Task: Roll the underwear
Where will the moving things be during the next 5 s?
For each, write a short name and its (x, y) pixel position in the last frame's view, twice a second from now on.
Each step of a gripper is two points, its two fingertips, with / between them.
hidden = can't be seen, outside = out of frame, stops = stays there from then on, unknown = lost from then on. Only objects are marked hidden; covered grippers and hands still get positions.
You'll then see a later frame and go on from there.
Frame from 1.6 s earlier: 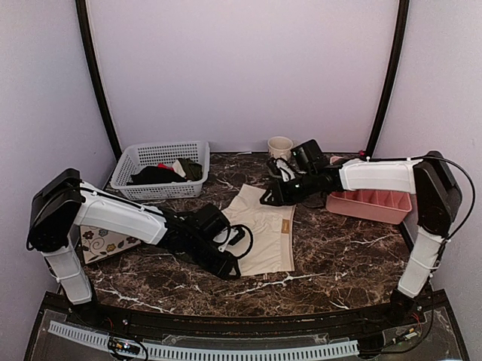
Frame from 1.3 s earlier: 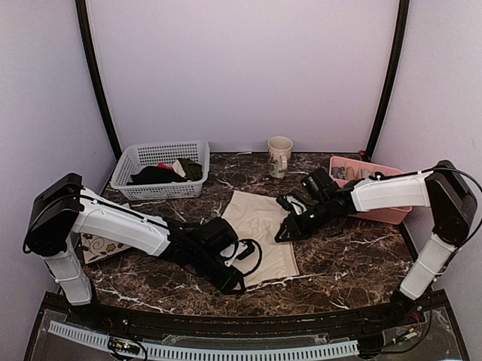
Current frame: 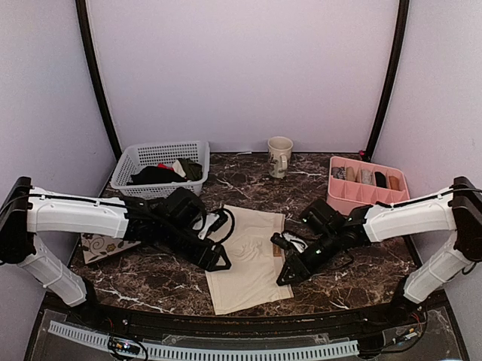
cream underwear: (247, 257) (247, 257) (247, 257) (247, 257) (247, 257) (247, 257) (247, 257) (248, 250) (247, 260) (242, 264) (237, 250)
robot's left gripper: (212, 258)/(229, 265) (216, 191)/(231, 197) (217, 192)/(230, 196) (222, 196)/(233, 200) (224, 200)/(233, 204) (225, 206)/(230, 208) (228, 206)/(229, 206) (229, 194)/(229, 194) (223, 226)/(223, 226) (216, 252)/(216, 253) (211, 220)/(212, 220)
robot's right gripper: (279, 282)/(285, 279) (279, 216)/(287, 215) (280, 216)/(288, 216) (279, 215)/(285, 214) (280, 216)/(283, 215) (281, 216)/(282, 216) (282, 216)/(282, 216) (284, 200)/(284, 200) (281, 233)/(281, 233) (276, 256)/(276, 256) (276, 228)/(276, 228)

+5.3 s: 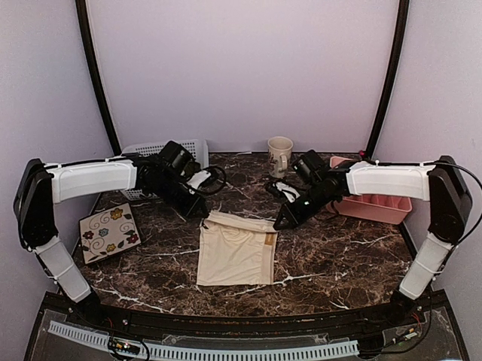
cream underwear: (237, 250) (237, 256) (236, 258) stops
robot's left gripper: (207, 216)/(207, 216) (198, 248)/(198, 249) (198, 265)/(198, 265) (200, 271)/(200, 271) (198, 271)/(204, 276) (200, 267)/(206, 273) (201, 273)/(205, 277) (197, 271)/(205, 277) (195, 270)/(206, 272) (200, 276)/(204, 277) (200, 275)/(201, 275)
robot's right gripper: (275, 228)/(275, 228) (275, 256)/(275, 256) (274, 270)/(274, 270) (273, 276)/(273, 276) (272, 283)/(277, 279) (266, 275)/(271, 272) (274, 289)/(278, 286) (278, 272)/(285, 272) (276, 277)/(283, 279) (275, 280)/(280, 282) (278, 280)/(278, 280)

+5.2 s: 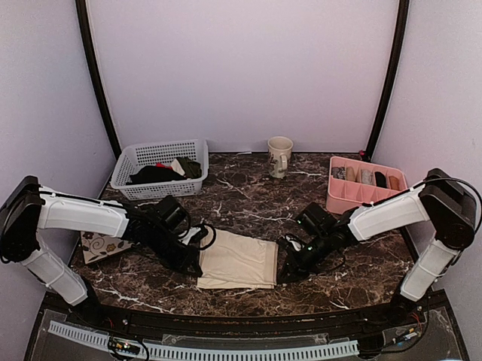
robot's left gripper: (200, 275)/(201, 275) (202, 274)/(202, 274) (201, 274)/(202, 274) (201, 276)/(202, 276) (197, 283)/(197, 283) (197, 289)/(198, 289) (192, 271)/(207, 277) (218, 232)/(232, 230) (212, 247)/(224, 242) (211, 227)/(221, 226) (217, 242)/(226, 240)
robot's right gripper: (278, 281)/(278, 281) (272, 280)/(278, 282) (273, 280)/(274, 280) (274, 280)/(274, 280) (277, 287)/(277, 287) (277, 287)/(278, 287) (276, 261)/(289, 261) (251, 238)/(264, 243) (257, 252)/(265, 259) (256, 231)/(264, 236) (255, 251)/(262, 255)

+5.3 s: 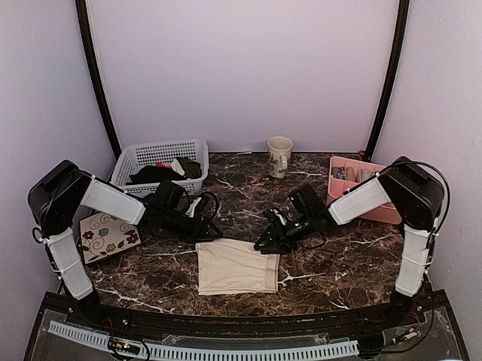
robot's left gripper: (212, 238)/(221, 235) (224, 253)/(233, 253) (218, 279)/(228, 277) (228, 277)/(235, 278) (216, 294)/(222, 294) (217, 240)/(224, 250) (204, 253)/(207, 270) (204, 286)/(202, 300) (204, 290)/(201, 303) (200, 289)/(198, 302) (198, 289)/(196, 300)
robot's right gripper: (256, 247)/(263, 252) (244, 259)/(249, 260) (251, 283)/(256, 283) (251, 281)/(257, 282) (260, 293)/(265, 296) (271, 252)/(276, 243) (281, 292)/(281, 283) (278, 299)/(278, 291) (273, 298)/(273, 289) (267, 298)/(266, 288) (261, 295)/(261, 294)

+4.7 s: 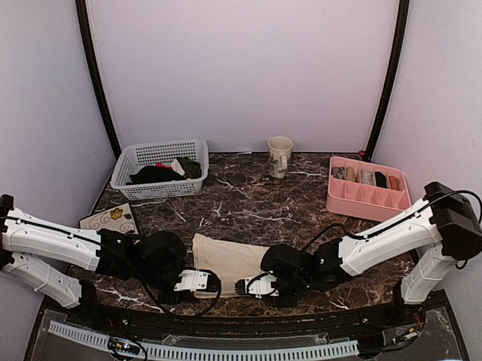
robot's left gripper: (199, 289)/(198, 301) (197, 291)/(195, 301) (198, 294)/(195, 305) (199, 286)/(197, 297) (200, 290)/(198, 299) (196, 298)/(195, 299) (198, 289)/(198, 289) (201, 270)/(201, 271) (206, 255)/(206, 256) (207, 252)/(207, 253) (203, 229)/(206, 240)
robot's right gripper: (263, 299)/(263, 289) (261, 295)/(261, 294) (261, 295)/(261, 294) (261, 295)/(261, 294) (261, 295)/(261, 294) (265, 301)/(265, 300) (268, 296)/(268, 295) (266, 275)/(266, 274) (265, 260)/(265, 259) (263, 261)/(265, 255) (261, 243)/(266, 235)

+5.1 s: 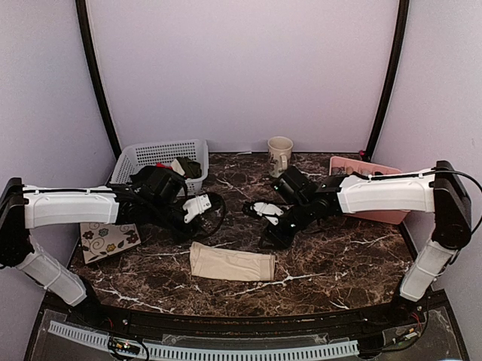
robot's left gripper: (203, 224)/(207, 235) (198, 237)/(203, 248) (197, 238)/(203, 249) (197, 238)/(202, 249) (197, 239)/(201, 249) (198, 245)/(204, 255) (199, 244)/(205, 253) (199, 244)/(204, 253) (201, 241)/(206, 249) (199, 244)/(204, 252) (184, 213)/(200, 229)
robot's right gripper: (260, 247)/(264, 239) (261, 262)/(264, 256) (262, 263)/(265, 257) (263, 262)/(266, 256) (264, 258)/(264, 258) (261, 260)/(264, 255) (264, 267)/(268, 260) (267, 264)/(267, 264) (269, 254)/(269, 254) (269, 256)/(269, 256) (270, 242)/(280, 235)

